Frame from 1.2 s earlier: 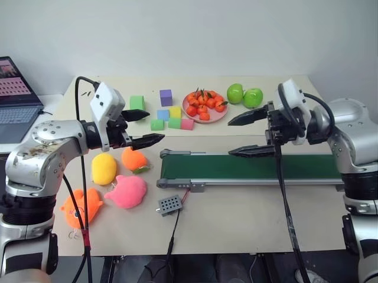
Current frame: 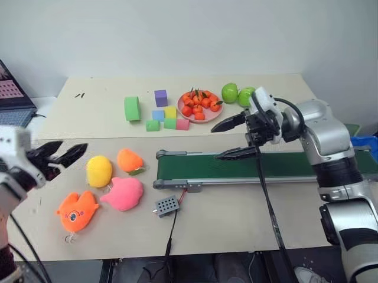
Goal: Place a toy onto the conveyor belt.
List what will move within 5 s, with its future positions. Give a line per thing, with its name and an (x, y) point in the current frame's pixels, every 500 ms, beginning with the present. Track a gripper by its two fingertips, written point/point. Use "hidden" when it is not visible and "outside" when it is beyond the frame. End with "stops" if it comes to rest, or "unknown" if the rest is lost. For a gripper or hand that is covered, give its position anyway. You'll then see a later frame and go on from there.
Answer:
orange fish plush toy: (77, 211) (77, 212) (78, 211) (79, 210) (76, 199) (74, 188) (73, 182) (74, 182) (78, 169) (83, 148) (88, 127)
left gripper: (88, 144)/(63, 141) (77, 175)/(54, 174) (79, 195)/(58, 192) (80, 210)/(65, 206) (92, 180)/(79, 175) (104, 149)/(93, 144) (104, 142)/(90, 139) (85, 170)/(62, 171) (84, 168)/(64, 170) (89, 152)/(76, 153) (93, 137)/(87, 136)

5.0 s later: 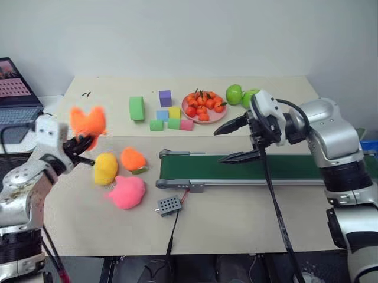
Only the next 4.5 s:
orange fish plush toy: (88, 127) (147, 142) (182, 156) (191, 162) (205, 164) (239, 166) (275, 166) (309, 166) (328, 165) hidden
left gripper: (93, 137)/(87, 136) (143, 151)/(140, 145) (173, 163)/(172, 154) (184, 170)/(183, 154) (196, 159)/(195, 132) (198, 143)/(191, 115) (174, 151)/(162, 126) (177, 139)/(163, 117) (186, 134)/(171, 112) (190, 135)/(175, 113)
right gripper: (217, 161)/(214, 134) (220, 163)/(219, 136) (224, 166)/(225, 139) (226, 169)/(230, 141) (227, 168)/(231, 140) (228, 165)/(231, 137) (226, 157)/(228, 129) (221, 152)/(223, 125) stops

